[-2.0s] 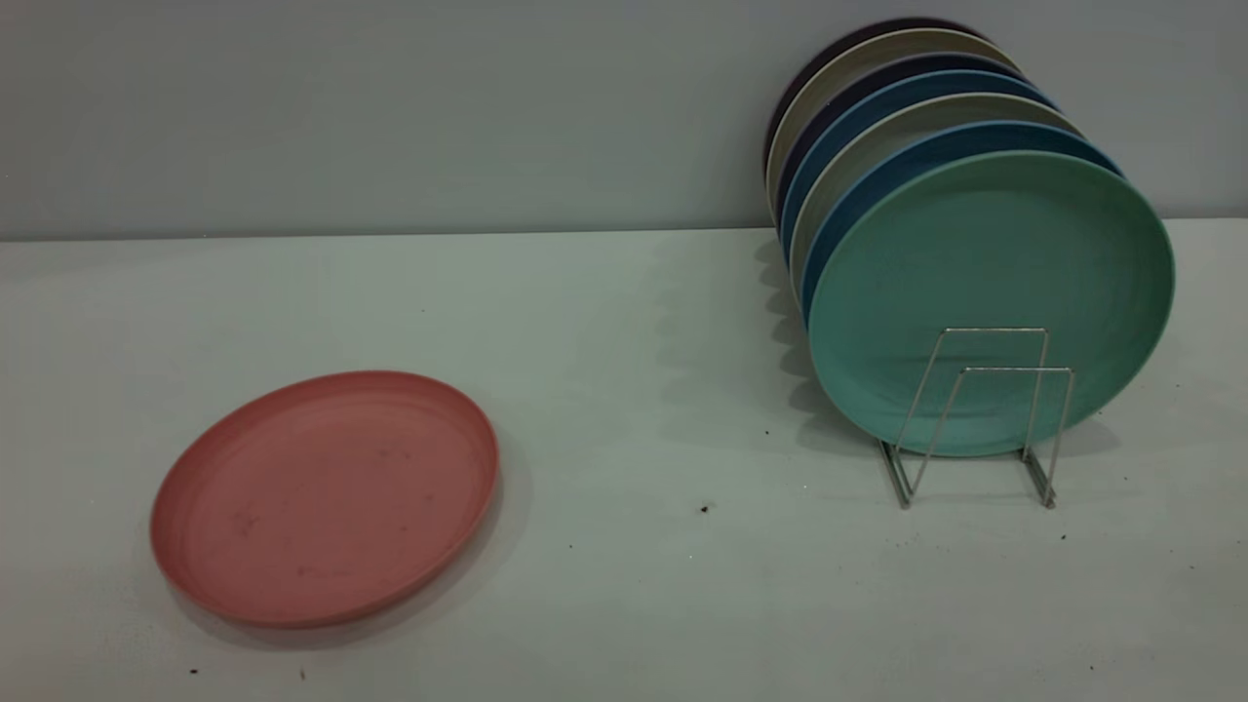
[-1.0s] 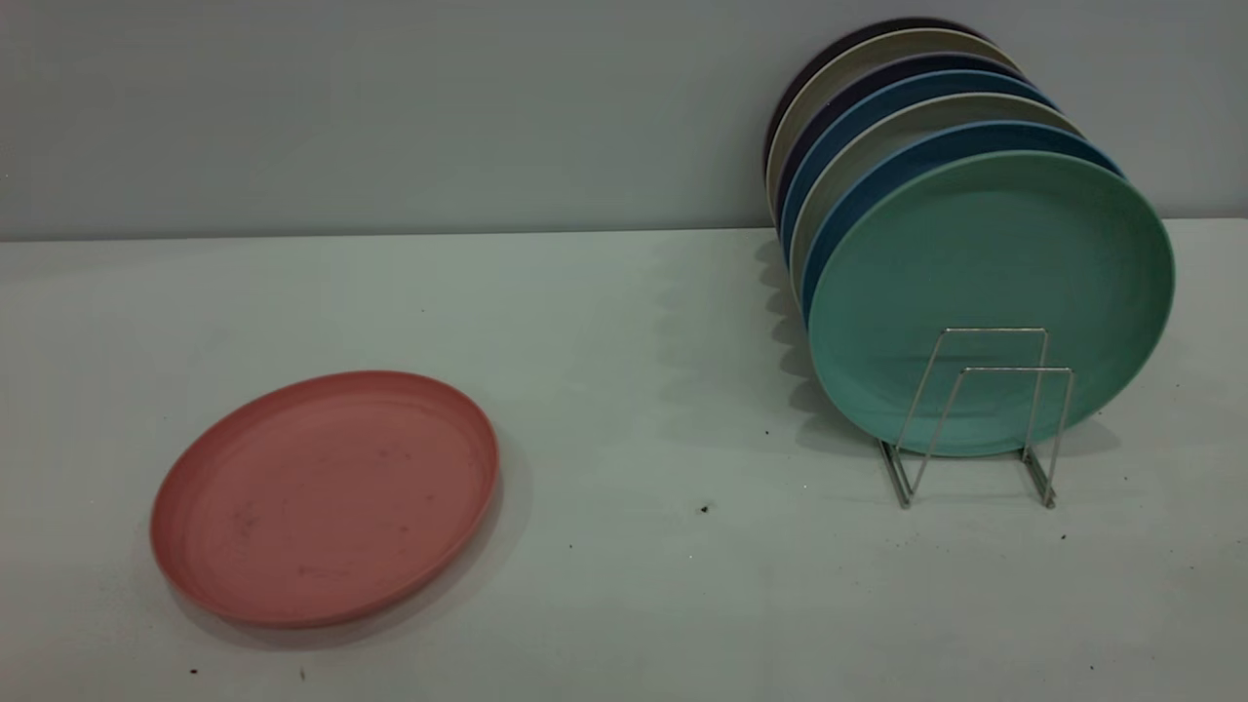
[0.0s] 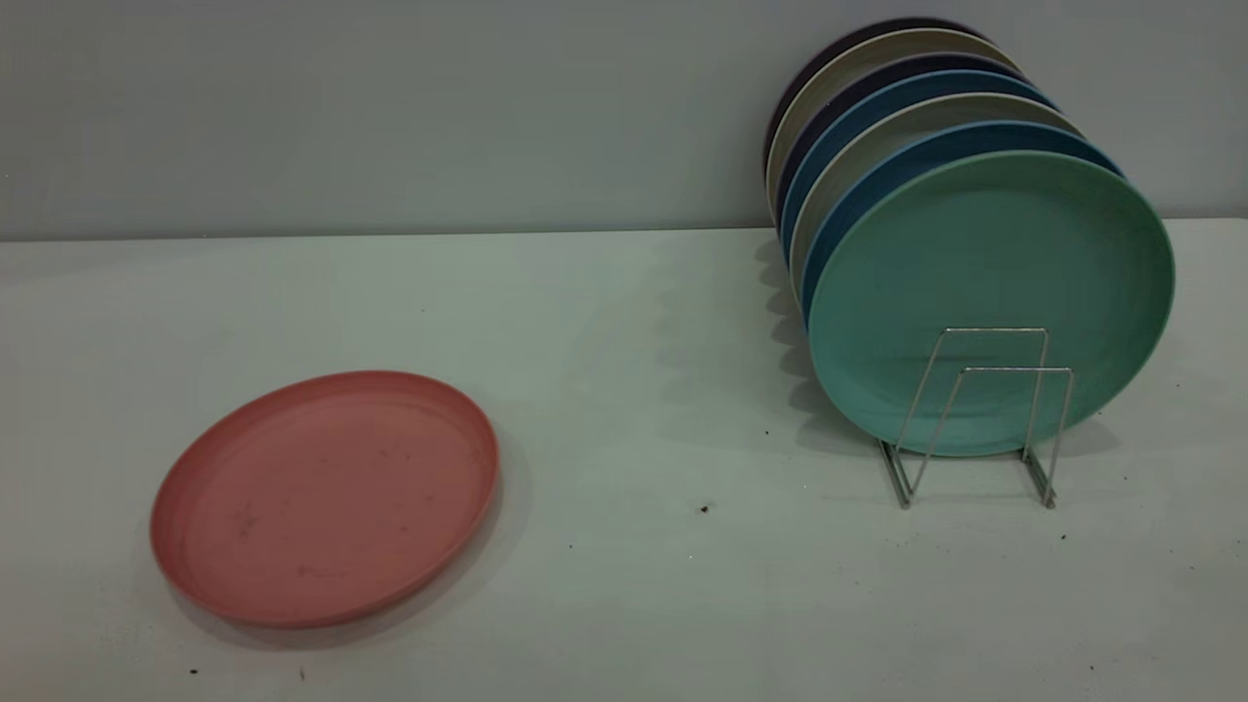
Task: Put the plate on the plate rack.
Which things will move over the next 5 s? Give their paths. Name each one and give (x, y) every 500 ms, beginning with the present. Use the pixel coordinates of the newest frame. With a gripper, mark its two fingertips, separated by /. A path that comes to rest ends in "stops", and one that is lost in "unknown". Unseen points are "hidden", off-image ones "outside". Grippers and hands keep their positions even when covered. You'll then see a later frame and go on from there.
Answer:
pink plate: (326, 499) (326, 499) (326, 499) (326, 499) (326, 499) (326, 499) (328, 498) (337, 492) (360, 462) (420, 382) (535, 385)
robot's left gripper: outside outside outside outside/(53, 396) (32, 435)/(100, 402) (102, 508)/(164, 473) (152, 535)/(207, 499) (185, 515)/(190, 513) (200, 469)/(202, 468) (266, 363)/(267, 363) (408, 366)/(409, 366)
robot's right gripper: outside outside outside outside outside outside outside outside outside (1157, 218)/(1208, 236) (998, 264)/(1040, 287)

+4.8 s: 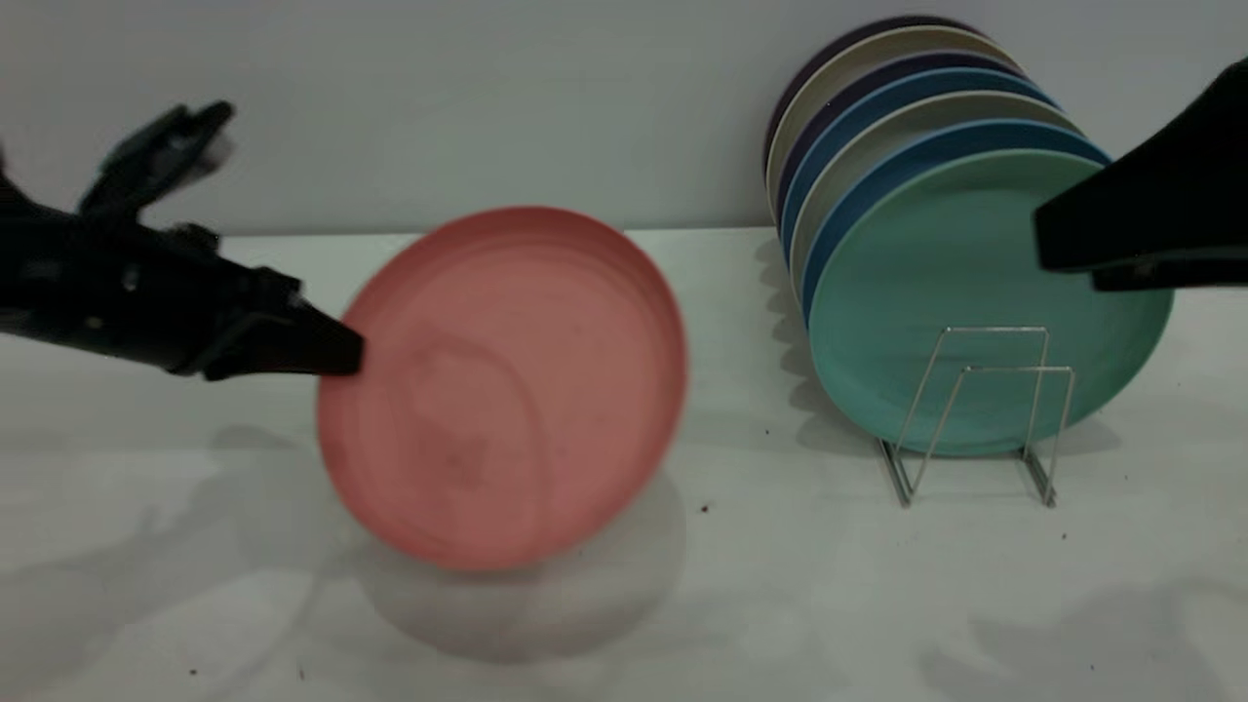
pink plate: (503, 388) (604, 380) (688, 364) (701, 347) (759, 347) (843, 368) (900, 387) (1027, 400) (1062, 276) (1075, 167) (1070, 159)
robot's left gripper: (357, 357)/(358, 357) (462, 350)/(464, 350) (531, 311)/(532, 311) (539, 297)/(541, 297) (561, 298)/(562, 297) (668, 298)/(669, 298) (647, 296)/(656, 296) (402, 292)/(434, 280) (330, 342)/(364, 334) stops
robot's right gripper: (1039, 239)/(1084, 261) (964, 326)/(1004, 345) (937, 300)/(975, 319) (910, 288)/(943, 311) (907, 289)/(941, 312) (878, 304)/(906, 322) (946, 366)/(960, 367) (1073, 336)/(1078, 320) (1147, 236)/(1140, 212) (1129, 68)/(1123, 43) (1101, 82)/(1096, 58)

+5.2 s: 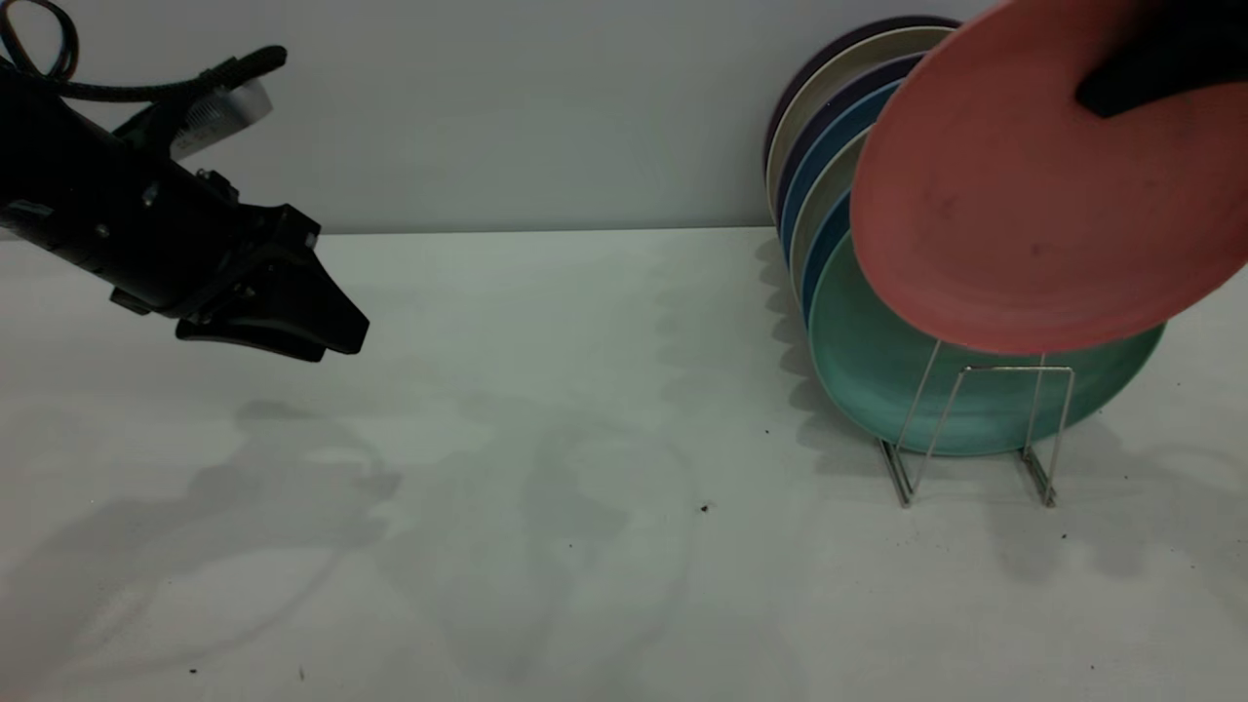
pink plate: (1067, 164) (1057, 200) (1051, 237) (1019, 341) stops
robot's left gripper: (327, 343)/(362, 335) (325, 341)/(360, 334) (324, 341)/(359, 334) (319, 342)/(355, 334) (60, 361)/(112, 362) outside outside outside outside outside outside
robot's right gripper: (1094, 105)/(1089, 82) (1079, 142)/(1075, 120) (1072, 159)/(1062, 122) (1047, 155)/(1046, 120) (1109, 195)/(1150, 210) outside outside outside outside outside outside

